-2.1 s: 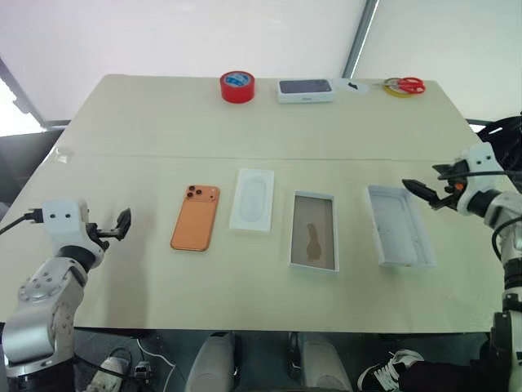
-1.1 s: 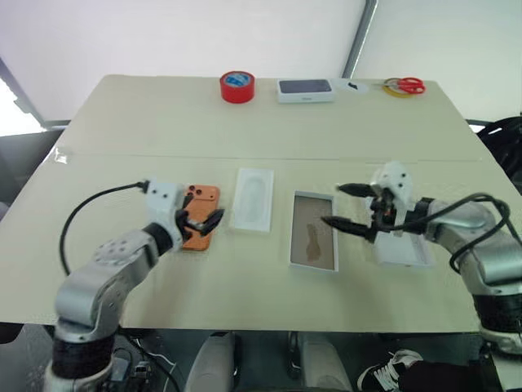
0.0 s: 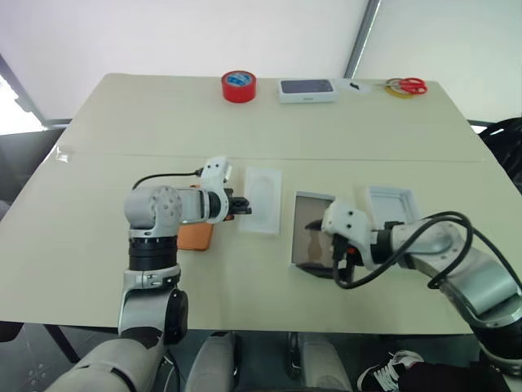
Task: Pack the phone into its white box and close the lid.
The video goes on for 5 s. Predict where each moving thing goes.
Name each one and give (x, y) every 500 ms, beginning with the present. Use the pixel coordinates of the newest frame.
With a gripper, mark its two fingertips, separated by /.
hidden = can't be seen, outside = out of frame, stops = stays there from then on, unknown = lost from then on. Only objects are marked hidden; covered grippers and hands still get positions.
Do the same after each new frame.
white insert tray: (261, 200) (241, 187) (219, 170) (222, 168) (253, 190) (263, 203) (265, 208) (262, 209) (260, 208) stops
white box base with brown interior: (314, 232) (295, 224) (274, 215) (266, 211) (267, 211) (267, 211) (265, 211) (262, 212) (260, 210) stops
left gripper: (251, 211)/(248, 209) (230, 195)/(228, 196) (206, 175)/(204, 180) (209, 173)/(208, 183) (239, 195)/(241, 205) (250, 207)/(251, 218) (247, 200)/(241, 209) (232, 176)/(210, 176) (215, 205)/(192, 195) (214, 222)/(192, 208) (213, 240)/(193, 221)
right gripper: (296, 265)/(305, 227) (281, 268)/(287, 240) (265, 256)/(269, 241) (266, 251)/(269, 227) (291, 232)/(297, 203) (299, 227)/(305, 199) (297, 218)/(302, 197) (290, 196)/(292, 193) (268, 194)/(271, 191) (258, 198)/(260, 194) (247, 202)/(249, 198)

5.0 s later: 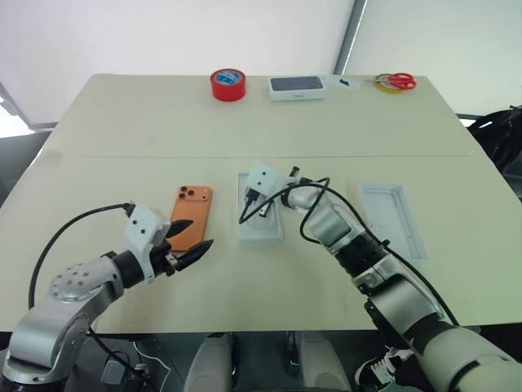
orange phone: (188, 219) (188, 219) (188, 219) (188, 219) (188, 219) (189, 219) (192, 219) (196, 217) (195, 214) (195, 212) (198, 204)
left gripper: (213, 240)/(193, 221) (212, 244)/(192, 225) (209, 251)/(191, 231) (191, 235)/(168, 221) (174, 219)/(145, 212) (181, 223)/(165, 227) (199, 227)/(179, 231) (203, 222)/(186, 228) (199, 215)/(187, 220) (196, 208)/(188, 213) (193, 203)/(188, 207)
right gripper: (247, 202)/(249, 198) (254, 204)/(256, 200) (259, 214)/(262, 211) (239, 214)/(241, 211) (218, 215)/(220, 211) (201, 230)/(202, 226) (205, 231)/(207, 227) (211, 229)/(213, 225) (209, 230)/(211, 226) (208, 231)/(209, 227) (212, 220)/(214, 216)

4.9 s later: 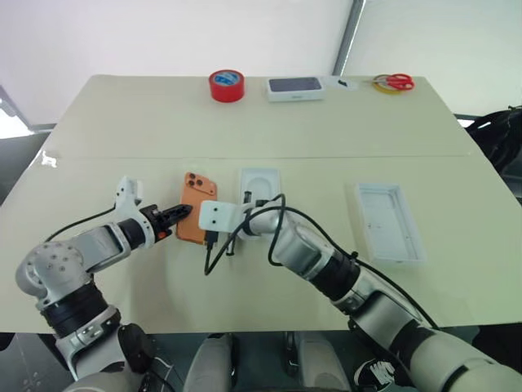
orange phone: (197, 208) (211, 188) (261, 183) (263, 193) (268, 198) (267, 199) (267, 199) (281, 202) (304, 212) (326, 222) (339, 229)
white insert tray: (261, 200) (266, 200) (266, 200) (266, 200) (266, 200) (266, 200) (266, 200) (281, 203) (304, 213) (326, 223) (339, 229)
white box base with brown interior: (261, 203) (267, 203) (267, 203) (267, 203) (267, 203) (267, 203) (267, 203) (282, 204) (304, 215) (327, 226) (340, 232)
white box lid with phone picture: (391, 222) (395, 224) (395, 224) (398, 225) (398, 225) (398, 225) (398, 225) (403, 227) (404, 228) (405, 228) (408, 230)
left gripper: (193, 207)/(188, 212) (205, 187)/(200, 193) (255, 181)/(250, 186) (258, 190)/(252, 195) (268, 189)/(252, 197) (223, 177)/(214, 182) (238, 201)/(234, 203) (261, 206)/(257, 208) (268, 209)/(264, 211) (275, 212)/(271, 215) (279, 215)/(275, 217)
right gripper: (209, 229)/(210, 225) (236, 192)/(239, 188) (303, 198)/(306, 194) (308, 194)/(310, 192) (311, 195)/(313, 193) (308, 202)/(311, 198) (288, 203)/(290, 200) (299, 205)/(301, 202) (330, 209)/(338, 203) (360, 213)/(374, 204) (377, 221)/(393, 213)

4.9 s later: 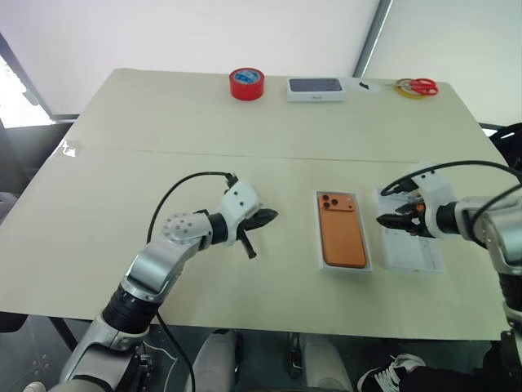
white box lid with phone picture: (409, 230) (408, 228) (350, 194) (294, 186) (307, 209) (321, 217) (323, 218) (331, 220) (336, 225) (338, 228) (338, 229)
left gripper: (277, 213)/(273, 216) (288, 222)/(283, 224) (271, 204)/(267, 206) (265, 190)/(261, 193) (295, 201)/(292, 204) (313, 206)/(309, 209) (303, 210)/(300, 213) (304, 216)/(300, 218) (309, 220)/(305, 222) (313, 213)/(310, 215) (327, 214)/(324, 216)
right gripper: (377, 219)/(396, 210) (378, 228)/(385, 224) (332, 195)/(335, 193) (285, 184)/(289, 181) (308, 202)/(312, 199) (360, 199)/(366, 195) (351, 204)/(355, 199) (349, 208)/(352, 203) (355, 217)/(357, 212) (364, 225)/(367, 220) (345, 243)/(348, 239)

